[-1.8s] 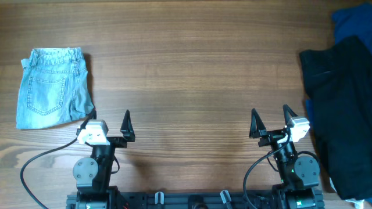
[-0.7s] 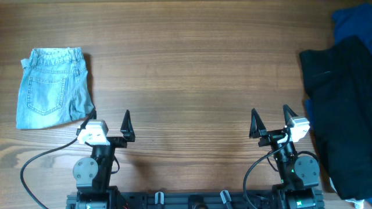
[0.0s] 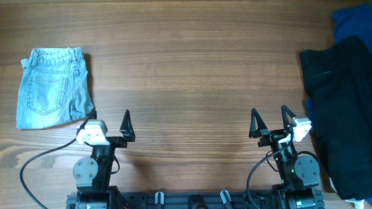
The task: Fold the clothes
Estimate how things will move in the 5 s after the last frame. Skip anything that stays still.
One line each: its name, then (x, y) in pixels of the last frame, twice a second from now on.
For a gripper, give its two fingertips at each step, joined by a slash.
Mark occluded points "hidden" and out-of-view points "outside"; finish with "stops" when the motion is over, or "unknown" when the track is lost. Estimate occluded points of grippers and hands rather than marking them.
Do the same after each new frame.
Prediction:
black shorts: (344, 113) (344, 113) (344, 113) (344, 113) (344, 113) (344, 113) (345, 113) (345, 110) (306, 107) (247, 111) (248, 113)
robot's left gripper: (97, 111)/(127, 111) (99, 112)/(127, 110) (100, 107)/(128, 99) (101, 107)/(128, 98) (101, 107)/(128, 98) (101, 107)/(128, 98) (101, 107)/(128, 98) (101, 107)/(128, 98) (101, 106)/(128, 98) (101, 107)/(128, 98) (112, 110)/(138, 102)
robot's right gripper: (254, 110)/(281, 106) (259, 106)/(289, 103) (252, 83)/(284, 80) (291, 49)/(322, 56) (294, 59)/(321, 63) (298, 68)/(319, 72) (310, 69)/(322, 72) (316, 68)/(316, 68) (263, 31)/(263, 31) (202, 83)/(214, 74) (275, 83)/(297, 92)

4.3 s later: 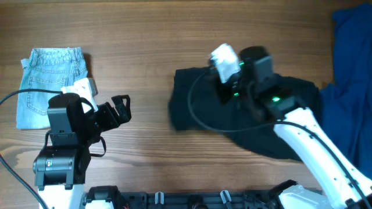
robot's left gripper: (101, 106)/(128, 97) (103, 109)/(130, 101) (121, 112)/(147, 105) (125, 96)/(150, 89) (140, 83)/(164, 79) (142, 84)/(165, 80) (142, 80)/(165, 76) (151, 75)/(173, 70) (168, 78)/(187, 73) (180, 81)/(191, 78) (182, 77)/(194, 74)
robot's right gripper: (205, 79)/(211, 74) (247, 83)/(267, 84) (307, 89)/(326, 103) (308, 90)/(319, 98) (302, 88)/(316, 97) (303, 86)/(314, 94) (304, 96)/(304, 96) (304, 92)/(304, 92) (299, 94)/(299, 94) stops

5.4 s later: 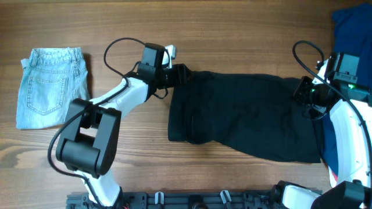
black shorts: (249, 114) (249, 114) (249, 114) (249, 114) (249, 114) (244, 108) (218, 77) (197, 89) (200, 47) (209, 41) (200, 64)
robot's left gripper: (182, 76)/(193, 74) (179, 78)/(193, 75) (182, 79)/(194, 77) (181, 78)/(193, 77) (187, 75)/(189, 75) (186, 70)/(186, 70) (129, 46)/(129, 46) (117, 62)/(117, 62) outside outside (138, 89)/(138, 89)
robot's right gripper: (299, 94)/(299, 94) (299, 94)/(299, 94) (299, 94)/(299, 94) (299, 94)/(299, 94) (299, 94)/(299, 94) (298, 95)/(298, 95) (314, 68)/(314, 68) (321, 63)/(321, 63) outside outside (291, 84)/(291, 84)

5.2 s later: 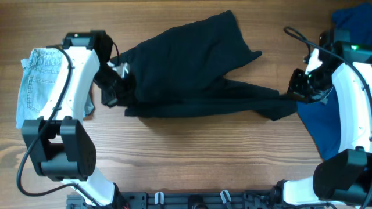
black shorts: (191, 74) (186, 105) (185, 105) (185, 105) (185, 105) (185, 105) (185, 106) (185, 105) (185, 105) (185, 100) (185, 92)
robot's left gripper: (139, 107)/(139, 107) (132, 139)/(132, 139) (128, 130)/(128, 130) (128, 129)/(128, 129) (128, 129)/(128, 129) (128, 129)/(128, 129) (128, 128)/(128, 128) (128, 127)/(128, 127) (128, 127)/(128, 127) (127, 131)/(127, 131) (121, 118)/(121, 118)
robot's right gripper: (293, 99)/(293, 99) (309, 111)/(309, 111) (292, 110)/(295, 111) (258, 143)/(268, 151) (254, 151)/(262, 161) (252, 156)/(260, 166) (254, 150)/(263, 160) (251, 156)/(260, 166) (251, 160)/(252, 161) (256, 151)/(256, 151) (275, 97)/(276, 97)

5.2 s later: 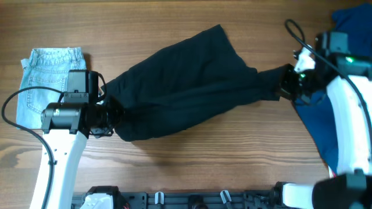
black shorts: (185, 88) (180, 85) (173, 80) stops
robot's left gripper: (120, 115)/(120, 115) (110, 104)/(110, 104) (90, 89)/(101, 68) (105, 101)/(121, 79) (138, 109)/(152, 100) (145, 116)/(154, 111) stops
robot's right gripper: (272, 89)/(272, 89) (247, 58)/(247, 58) (216, 41)/(240, 43) (241, 62)/(266, 71) (235, 77)/(251, 85) (243, 69)/(258, 80) (253, 68)/(262, 78) (242, 66)/(251, 74) (244, 71)/(248, 74) (256, 72)/(256, 73) (249, 71)/(256, 78)

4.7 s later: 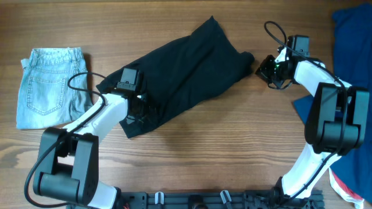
black shorts: (174, 78) (174, 78) (174, 78) (175, 79) (176, 79) (177, 80) (179, 81) (187, 86) (197, 92) (201, 94) (203, 95)
robot's left gripper: (145, 116)/(154, 111) (145, 116)/(154, 111) (145, 116)/(155, 111) (145, 116)/(155, 111) (145, 116)/(155, 111) (145, 116)/(156, 110) (144, 116)/(157, 109) (140, 116)/(157, 106) (123, 109)/(143, 98) (107, 99)/(131, 85) (124, 109)/(145, 98)
robot's right gripper: (257, 73)/(257, 73) (249, 72)/(255, 78) (243, 72)/(247, 74) (256, 70)/(256, 70) (269, 68)/(269, 68) (236, 49)/(238, 50) (234, 69)/(242, 71) (246, 88)/(251, 89) (254, 106)/(259, 107) (264, 90)/(275, 93) (265, 89)/(278, 92)

